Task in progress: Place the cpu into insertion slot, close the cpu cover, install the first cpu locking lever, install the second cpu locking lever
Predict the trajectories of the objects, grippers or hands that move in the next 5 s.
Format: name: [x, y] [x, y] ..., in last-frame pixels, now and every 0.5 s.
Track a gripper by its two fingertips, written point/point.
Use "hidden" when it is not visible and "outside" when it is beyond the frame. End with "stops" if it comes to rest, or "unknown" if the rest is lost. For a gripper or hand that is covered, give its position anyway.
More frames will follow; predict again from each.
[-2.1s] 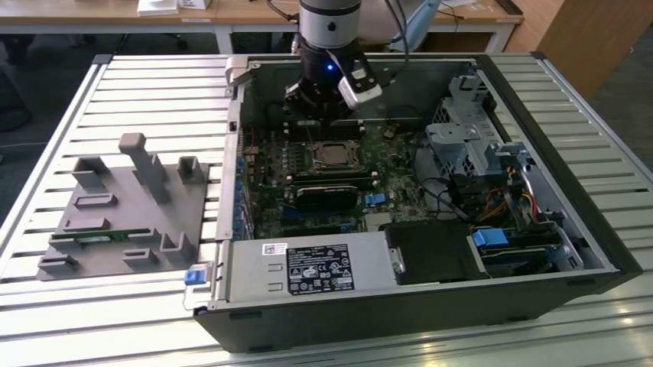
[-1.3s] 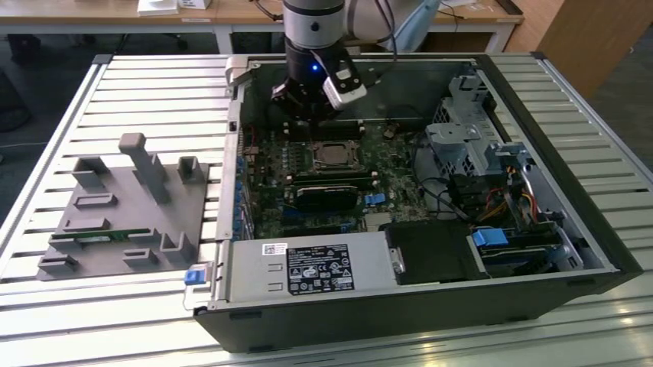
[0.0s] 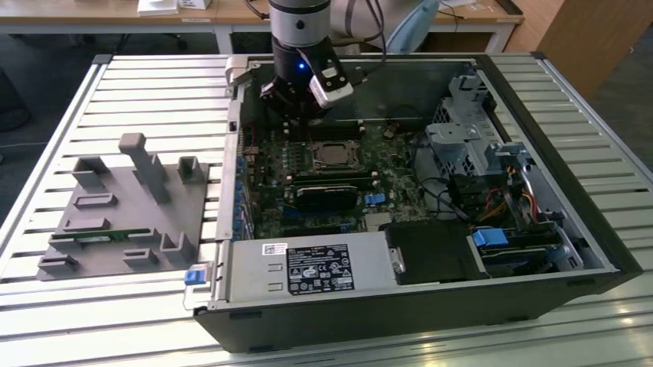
gripper: [304, 139]/[303, 139] [301, 137]/[301, 137] [300, 135]/[299, 135] [299, 134]/[299, 134] [299, 132]/[299, 132] [299, 130]/[299, 130] [299, 129]/[299, 129] [301, 129]/[301, 129] [305, 128]/[305, 128] [310, 127]/[309, 128] [314, 127]/[313, 127]

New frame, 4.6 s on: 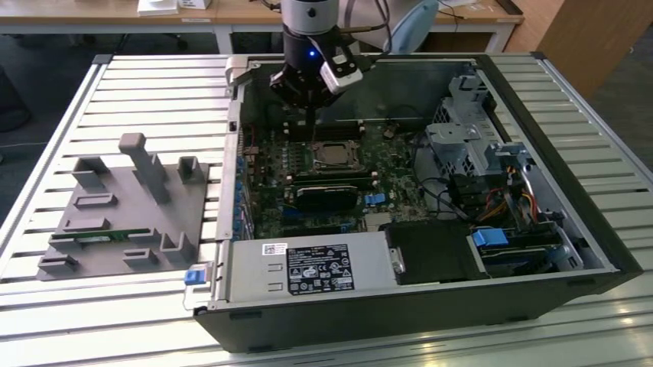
metal CPU locking lever: [314, 131] [320, 131] [325, 131] stops
gripper: [311, 127]/[310, 127] [314, 127]/[313, 127] [314, 128]/[313, 128] [317, 127]/[316, 127] [320, 128]/[320, 128] [320, 129]/[320, 129] [323, 129]/[323, 129] [327, 130]/[327, 130] [330, 130]/[330, 130] stops

